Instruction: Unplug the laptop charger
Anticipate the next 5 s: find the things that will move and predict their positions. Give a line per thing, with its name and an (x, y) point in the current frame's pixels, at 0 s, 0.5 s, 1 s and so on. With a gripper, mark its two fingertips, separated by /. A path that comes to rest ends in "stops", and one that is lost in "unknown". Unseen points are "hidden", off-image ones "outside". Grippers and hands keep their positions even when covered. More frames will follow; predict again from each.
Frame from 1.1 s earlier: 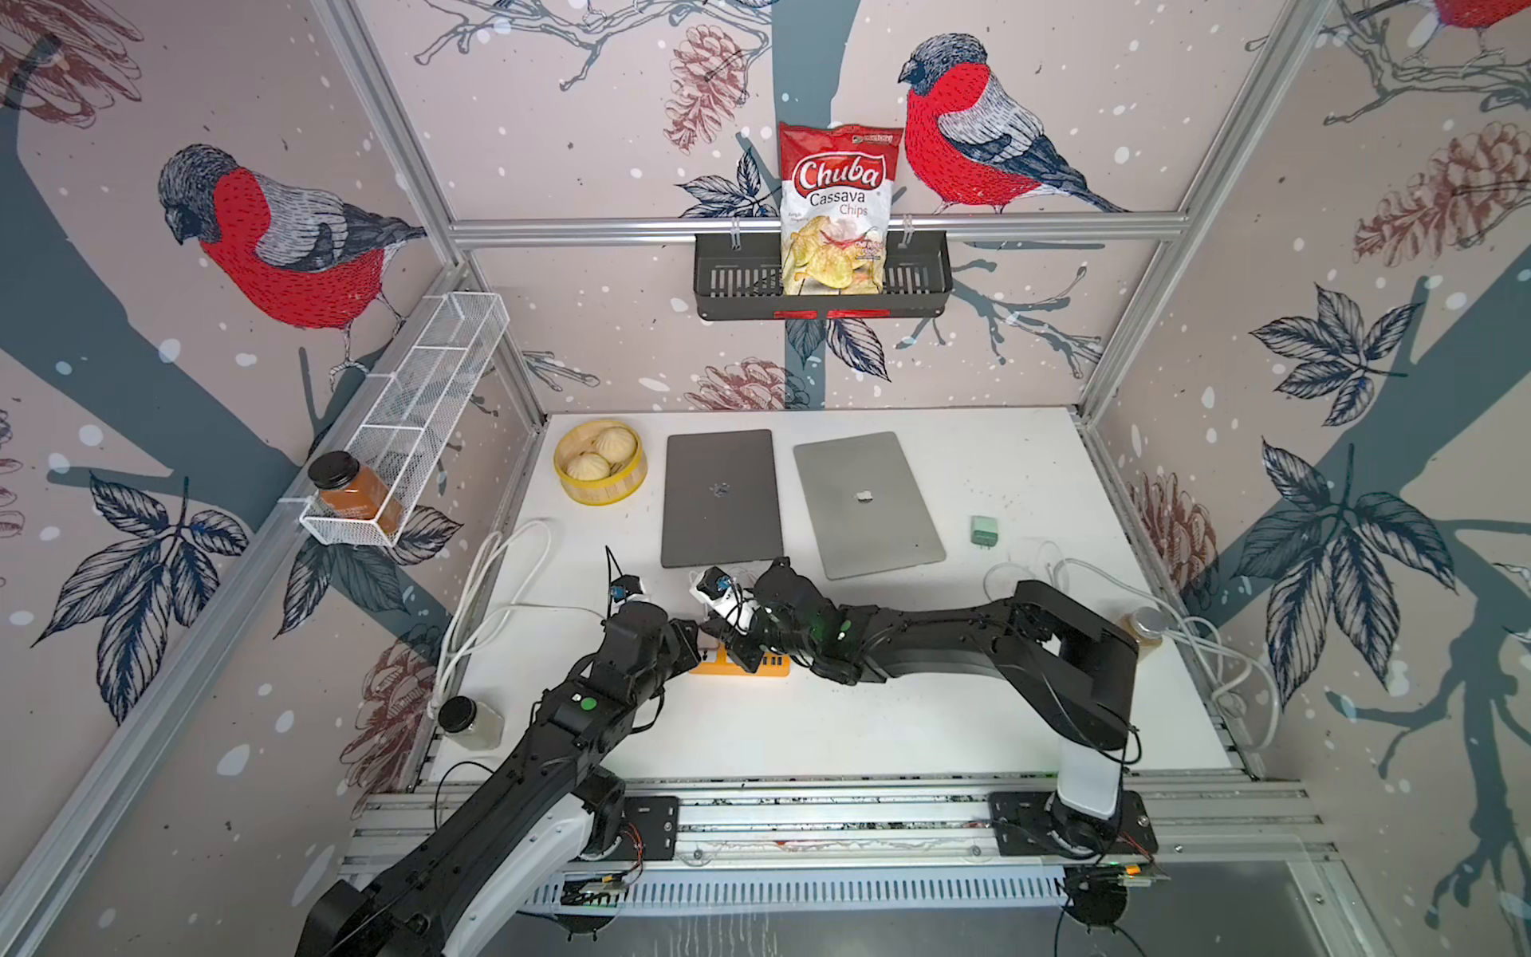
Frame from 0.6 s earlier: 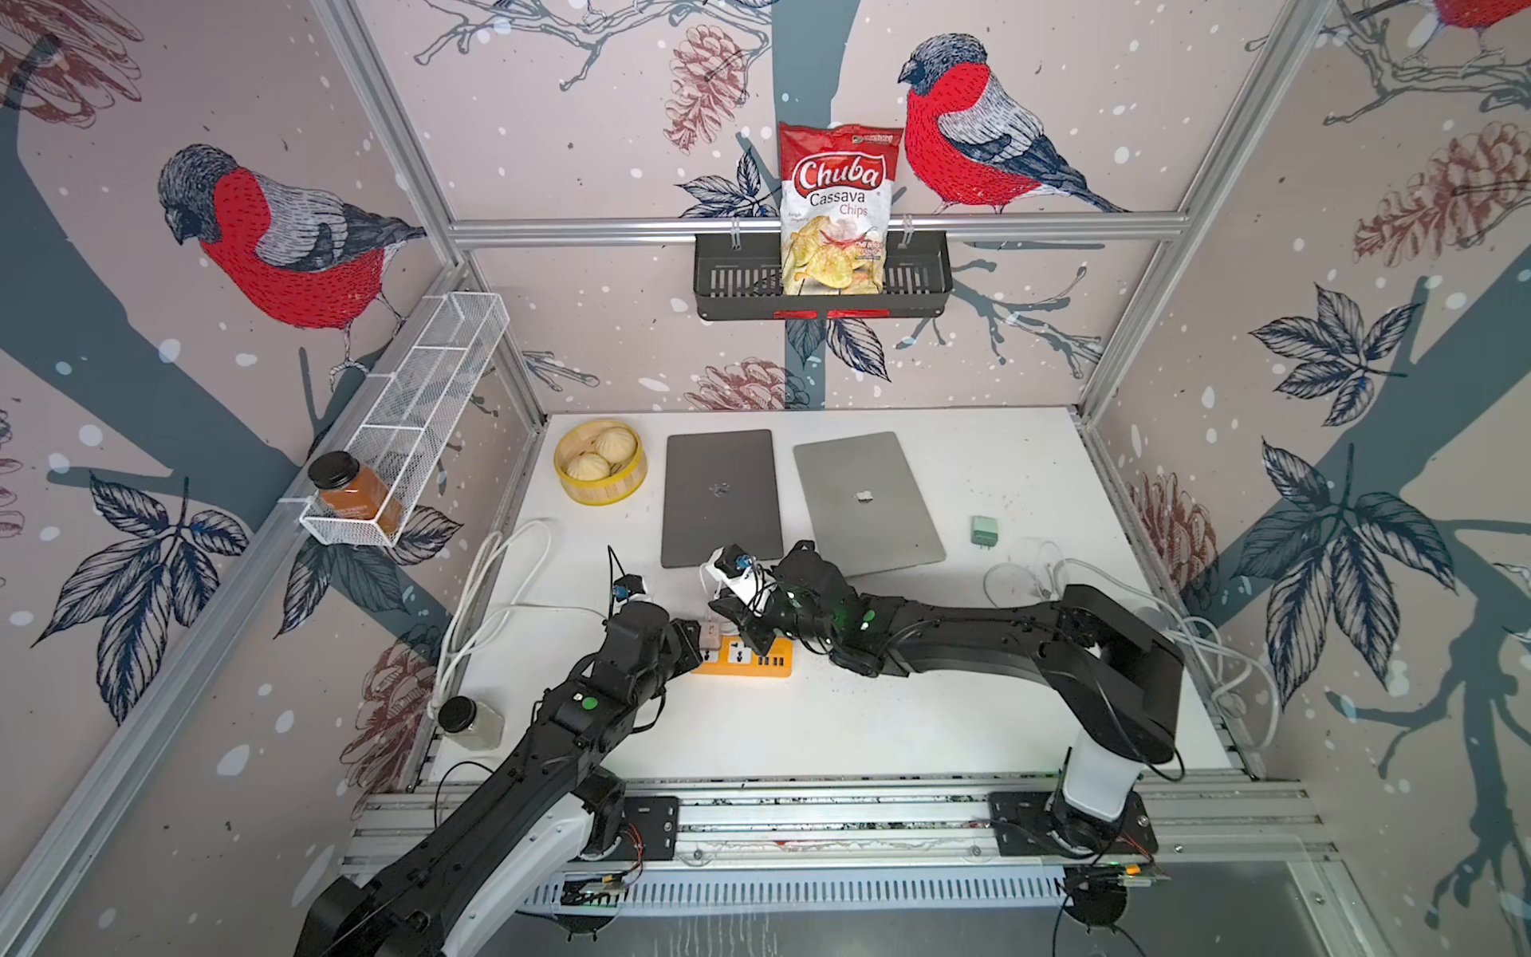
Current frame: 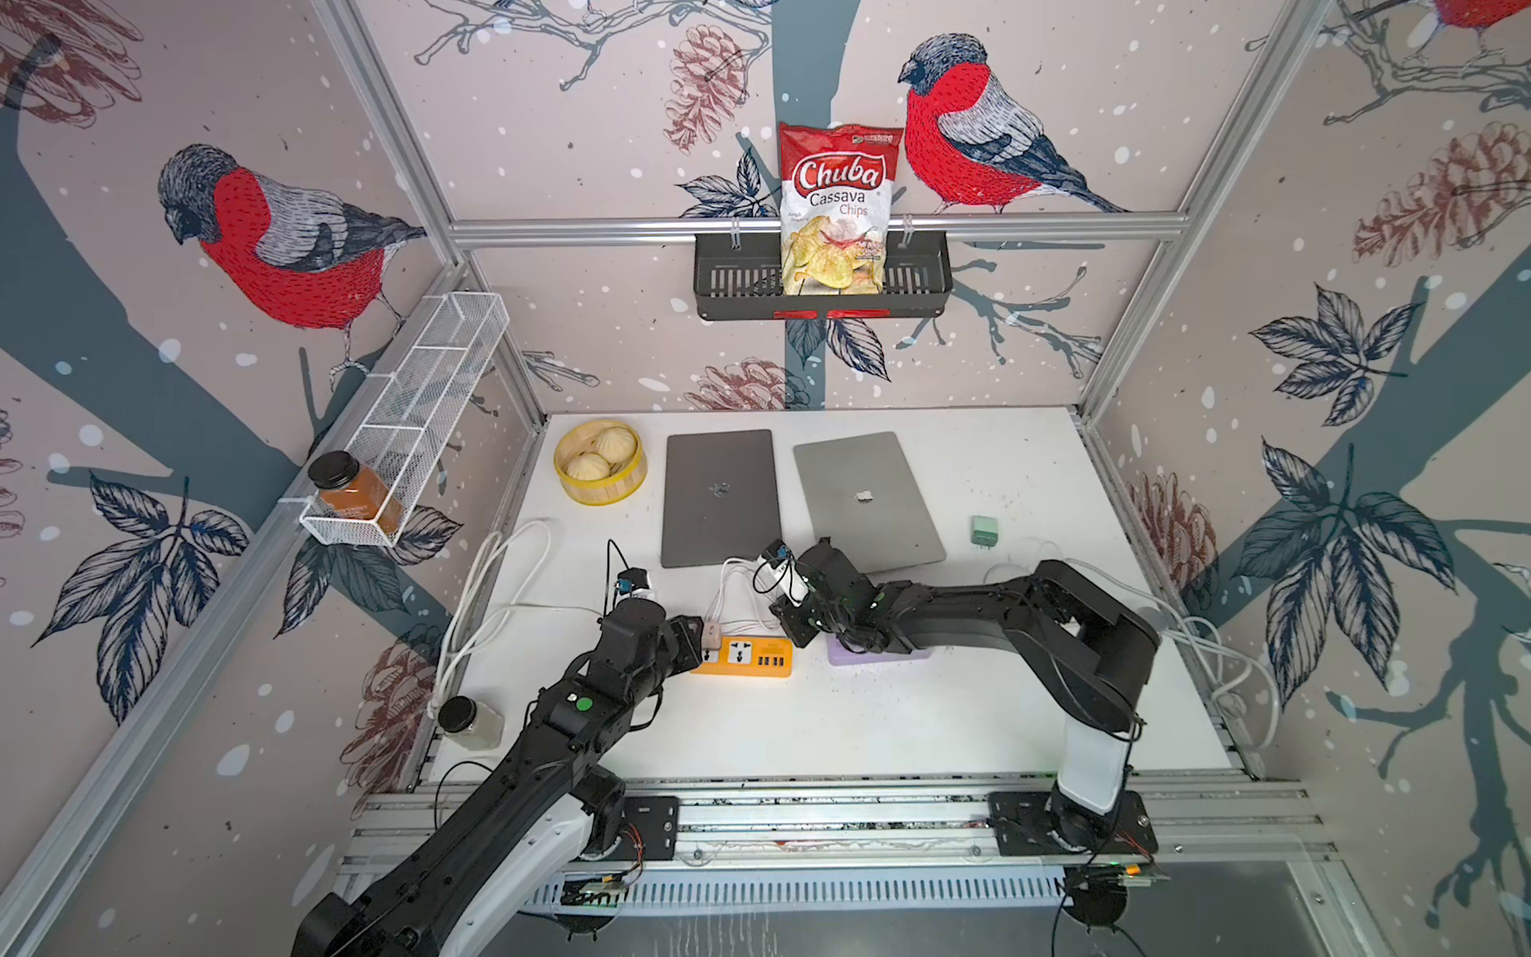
robot's left gripper: (685, 627)/(701, 621) (684, 622)/(704, 616) (688, 622)/(712, 619) (688, 621)/(717, 618) (693, 632)/(721, 630) (694, 632)/(721, 630) (697, 632)/(720, 630) (699, 623)/(721, 622) (672, 604)/(696, 600) (623, 615)/(645, 605) (626, 593)/(647, 584)
robot's right gripper: (771, 609)/(776, 604) (769, 620)/(791, 600) (767, 642)/(799, 617) (765, 648)/(798, 627) (763, 647)/(797, 628) (761, 646)/(794, 627) (760, 647)/(793, 628) (755, 645)/(788, 627) (757, 647)/(790, 627) (778, 644)/(814, 623) (798, 644)/(836, 622)

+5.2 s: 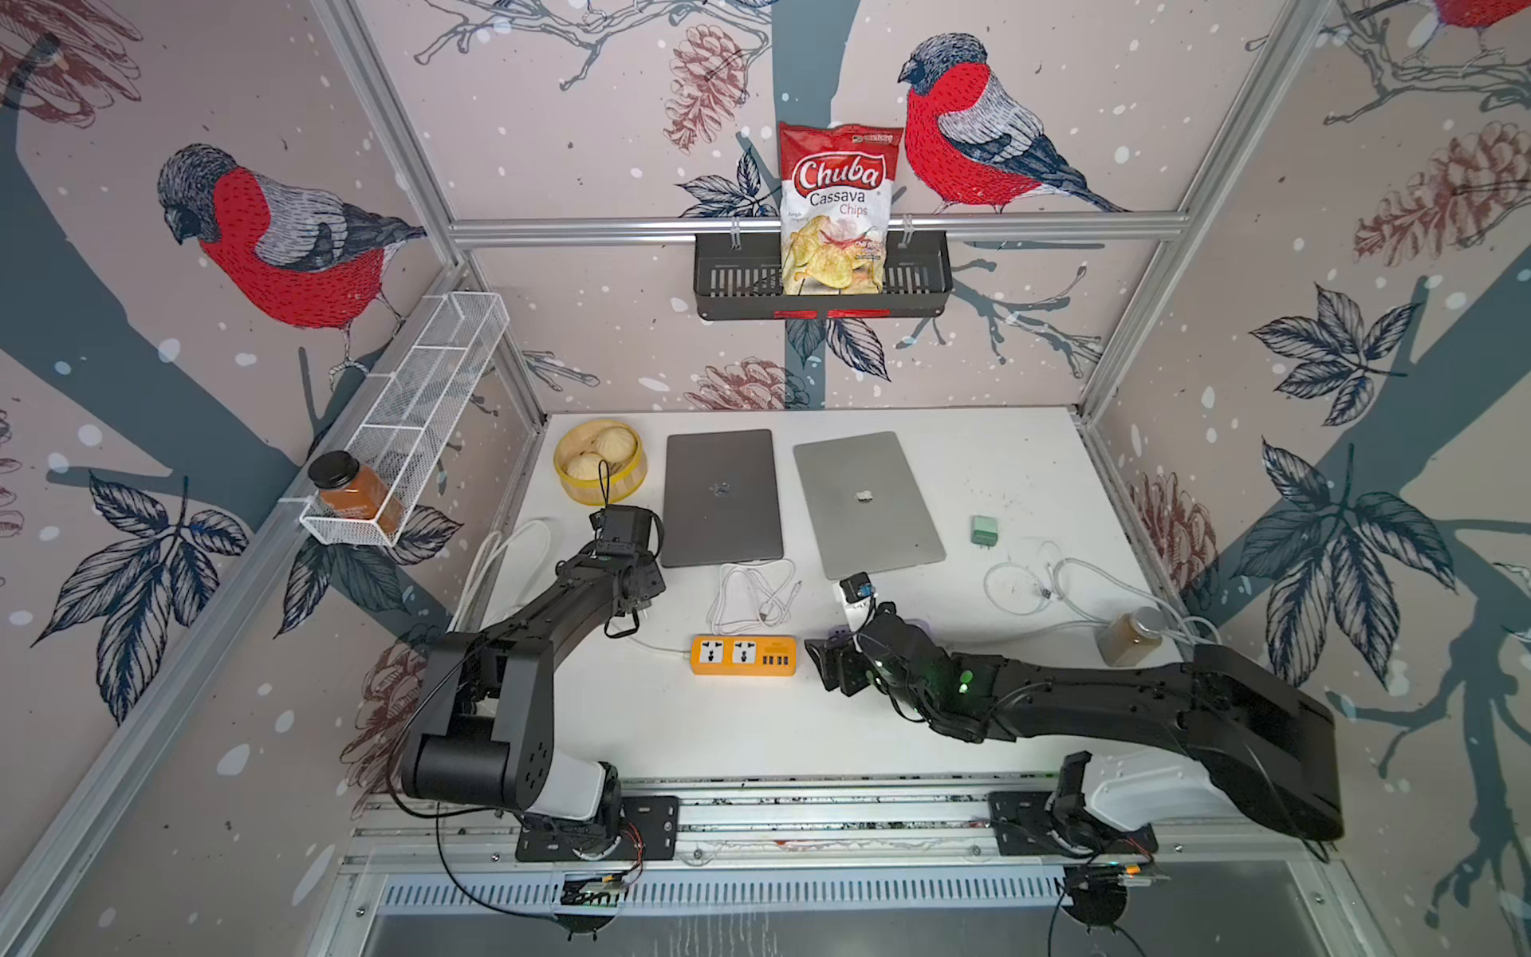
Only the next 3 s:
robot's left gripper: (620, 589)/(641, 580) (600, 579)/(630, 566) (593, 578)/(649, 559) (590, 578)/(650, 571) (576, 557)/(635, 546) stops
robot's right gripper: (807, 644)/(846, 622) (819, 634)/(860, 614) (857, 609)/(909, 593) (1001, 553)/(1061, 567) (1010, 568)/(1072, 579) (993, 529)/(1052, 534) (1007, 551)/(1070, 556)

